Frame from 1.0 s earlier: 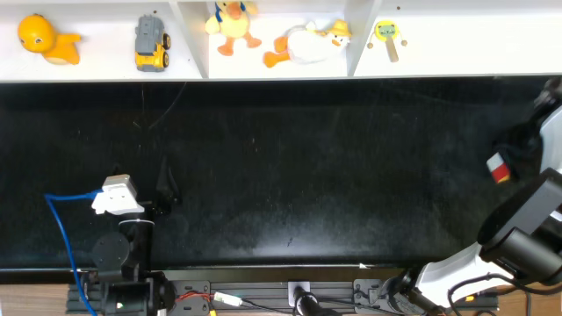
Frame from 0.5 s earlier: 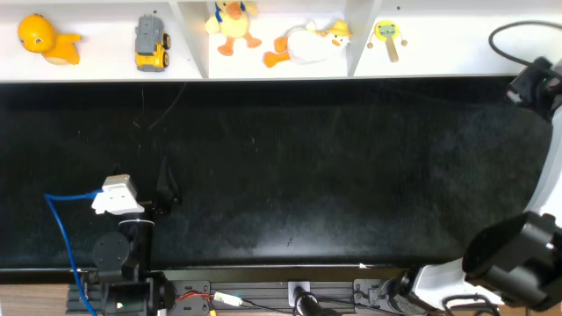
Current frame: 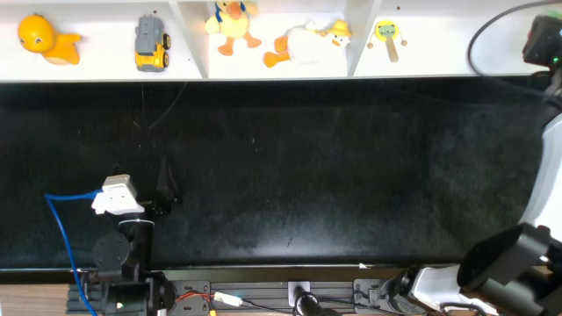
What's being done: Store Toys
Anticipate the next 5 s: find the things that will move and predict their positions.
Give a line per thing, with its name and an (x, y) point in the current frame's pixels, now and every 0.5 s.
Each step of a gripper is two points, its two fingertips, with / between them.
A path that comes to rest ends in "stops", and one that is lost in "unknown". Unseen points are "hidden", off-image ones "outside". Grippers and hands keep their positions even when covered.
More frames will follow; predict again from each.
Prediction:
multicolored puzzle cube: (560, 26) (550, 15) (526, 20) (466, 84) (483, 68) (497, 48) (482, 40) stops
robot's right gripper: (537, 20)/outside (521, 2)/(548, 1) (485, 41)/(507, 44) (454, 79)/(475, 79) (495, 66)/(522, 62) (478, 46)/(502, 42) (477, 28)/(501, 24) (466, 31)/(488, 28) (456, 38)/(494, 41) (477, 48)/(529, 53) (463, 73)/(514, 81)

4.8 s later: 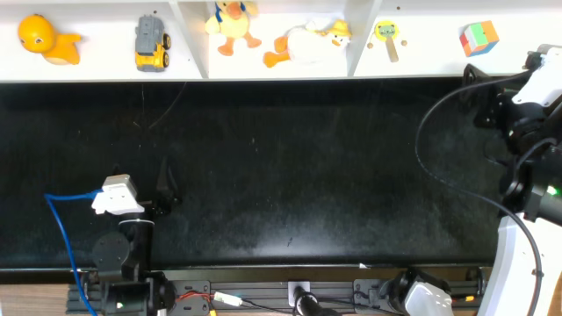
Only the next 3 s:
robot's right gripper: (467, 69)/(520, 75) (448, 76)/(496, 82) (422, 85)/(472, 86) (401, 84)/(464, 71) (394, 138)/(449, 133) (384, 155)/(429, 154) (380, 158)/(424, 156)

